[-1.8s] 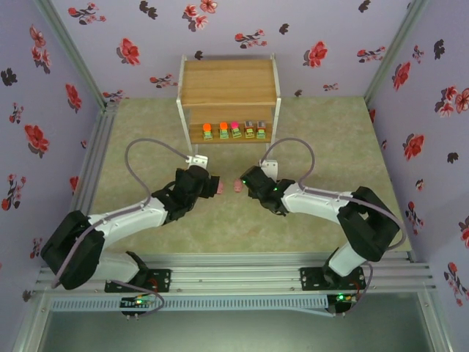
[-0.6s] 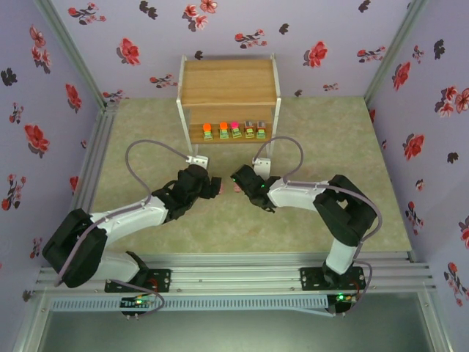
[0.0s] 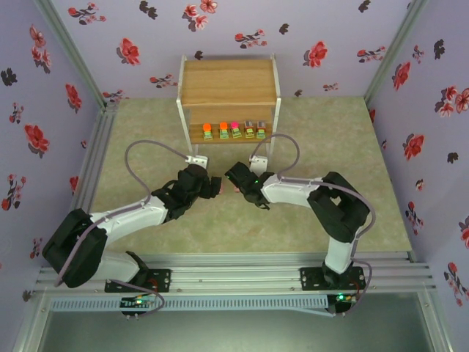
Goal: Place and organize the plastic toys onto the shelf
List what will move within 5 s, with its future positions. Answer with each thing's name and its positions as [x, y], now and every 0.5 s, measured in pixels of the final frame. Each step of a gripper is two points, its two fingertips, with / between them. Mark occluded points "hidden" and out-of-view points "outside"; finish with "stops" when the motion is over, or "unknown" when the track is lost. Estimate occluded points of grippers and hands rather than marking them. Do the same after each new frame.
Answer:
robot's right gripper: [252, 179]/[260, 180] [255, 182]/[261, 184] [257, 181]/[260, 182] [258, 183]/[261, 184] [260, 184]/[260, 184] [263, 180]/[263, 180] [269, 168]/[269, 168] [275, 135]/[275, 135] [271, 103]/[271, 103] [267, 92]/[267, 92] [267, 90]/[267, 90]

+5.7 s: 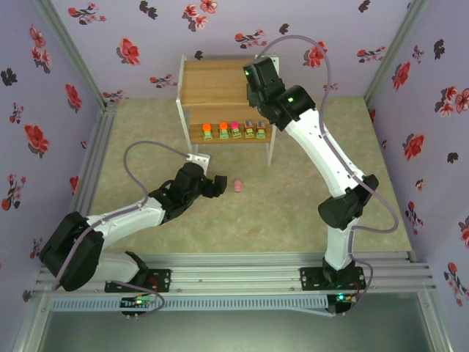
robot's left gripper: [202, 172]/[223, 176] [202, 172]/[223, 177] [202, 172]/[223, 177] [202, 172]/[223, 177] [202, 172]/[223, 177] [202, 172]/[223, 177] [200, 173]/[221, 177] [191, 173]/[212, 176] [189, 175]/[210, 177] [186, 174]/[207, 175] [183, 175]/[204, 175]
robot's right gripper: [265, 89]/[265, 89] [264, 90]/[264, 90] [261, 92]/[261, 92] [259, 93]/[259, 93] [259, 92]/[263, 92] [257, 85]/[267, 84] [261, 94]/[271, 93] [253, 143]/[262, 141] [246, 170]/[254, 169] [237, 180]/[244, 179] [234, 188]/[243, 187]

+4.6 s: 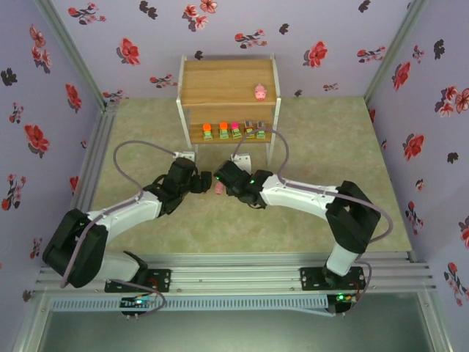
robot's left gripper: [185, 173]/[206, 174] [183, 176]/[204, 175] [184, 176]/[205, 176] [184, 176]/[205, 176] [184, 176]/[205, 176] [186, 176]/[206, 176] [192, 178]/[212, 178] [209, 179]/[228, 184] [212, 179]/[231, 186] stops
robot's right gripper: [236, 182]/[244, 181] [234, 188]/[243, 187] [234, 185]/[244, 185] [237, 184]/[243, 184] [237, 185]/[241, 185] [240, 185]/[240, 185] [250, 174]/[250, 174] [257, 152]/[257, 152] [254, 125]/[254, 125] [250, 97]/[250, 97] [245, 92]/[245, 92]

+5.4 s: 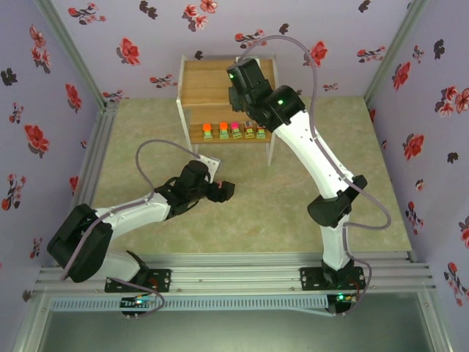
robot's left gripper: [213, 178]/[232, 185] [213, 178]/[232, 185] [213, 178]/[232, 185] [214, 177]/[233, 184] [214, 177]/[233, 184] [214, 177]/[233, 184] [212, 176]/[232, 183] [205, 176]/[225, 182] [195, 173]/[216, 178] [178, 181]/[201, 183] [171, 187]/[194, 188]
robot's right gripper: [245, 92]/[245, 92] [247, 92]/[247, 92] [245, 92]/[245, 92] [244, 92]/[246, 92] [243, 93]/[248, 92] [242, 91]/[249, 90] [250, 81]/[258, 80] [251, 120]/[259, 118] [264, 171]/[274, 169] [254, 176]/[270, 172] [252, 183]/[268, 178]

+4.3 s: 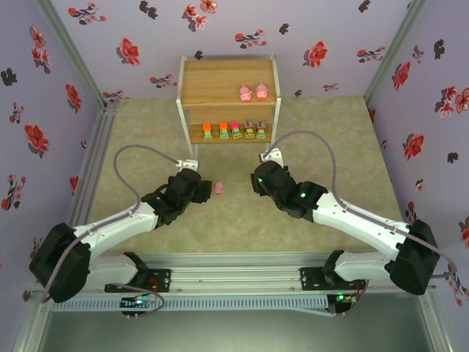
robot's left gripper: [184, 179]/[206, 182] [172, 185]/[196, 187] [172, 190]/[194, 190] [176, 189]/[197, 189] [177, 187]/[196, 186] [180, 187]/[198, 185] [182, 186]/[199, 184] [181, 186]/[199, 184] [180, 186]/[198, 184] [176, 188]/[194, 185] [177, 187]/[194, 186]
robot's right gripper: [260, 174]/[273, 171] [252, 179]/[268, 175] stops

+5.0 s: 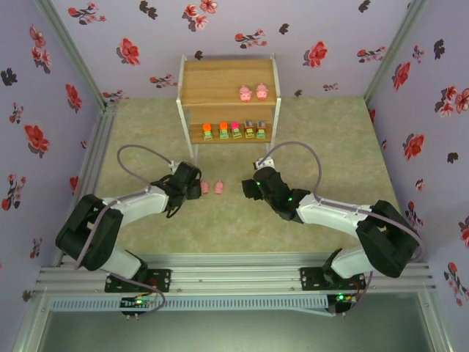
robot's left gripper: [177, 187]/[194, 186] [175, 187]/[195, 188] [178, 187]/[194, 189] [183, 184]/[196, 187] [185, 184]/[197, 186] [182, 189]/[194, 191] [184, 187]/[196, 188] [185, 185]/[195, 186] [185, 185]/[192, 186] [185, 172]/[193, 174] [194, 146]/[204, 148]

